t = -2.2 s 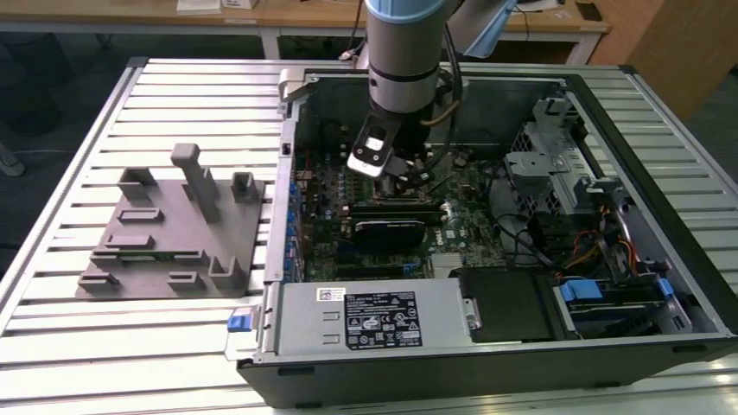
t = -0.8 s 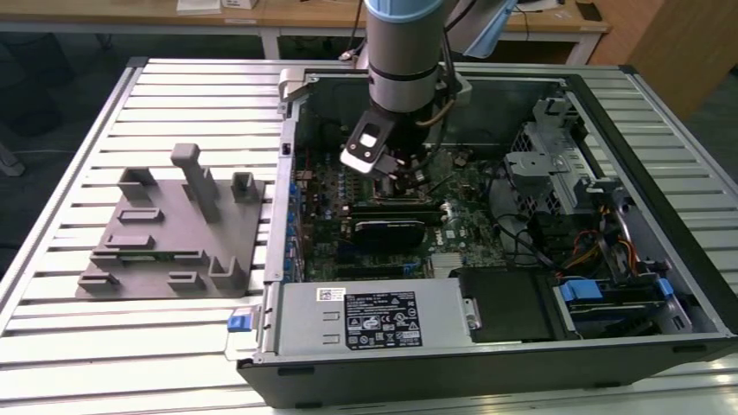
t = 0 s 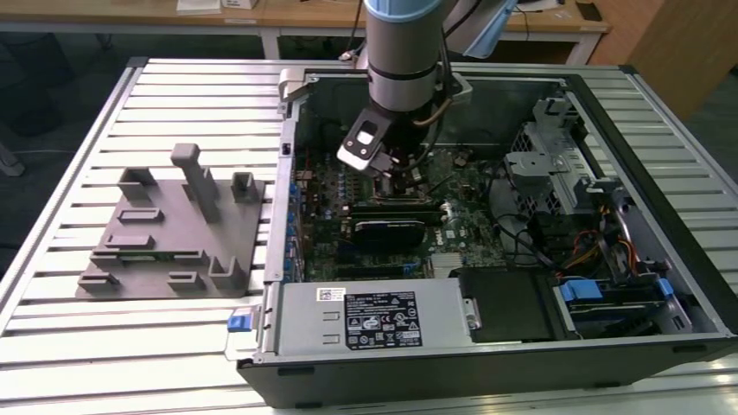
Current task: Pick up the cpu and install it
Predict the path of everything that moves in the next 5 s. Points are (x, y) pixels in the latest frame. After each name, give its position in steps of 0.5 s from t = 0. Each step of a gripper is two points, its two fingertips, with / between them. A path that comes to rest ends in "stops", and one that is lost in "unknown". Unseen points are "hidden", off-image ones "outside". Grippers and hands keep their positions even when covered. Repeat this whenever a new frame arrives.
gripper: (396, 197)/(396, 197) (396, 194)/(396, 193) (396, 192)/(396, 192) (397, 192)/(396, 191) (399, 190)/(399, 190) (399, 189)/(399, 188) (400, 184)/(400, 184) (400, 184)/(400, 184) (400, 185)/(400, 184) (401, 186)/(401, 183) (405, 192)/(402, 177)

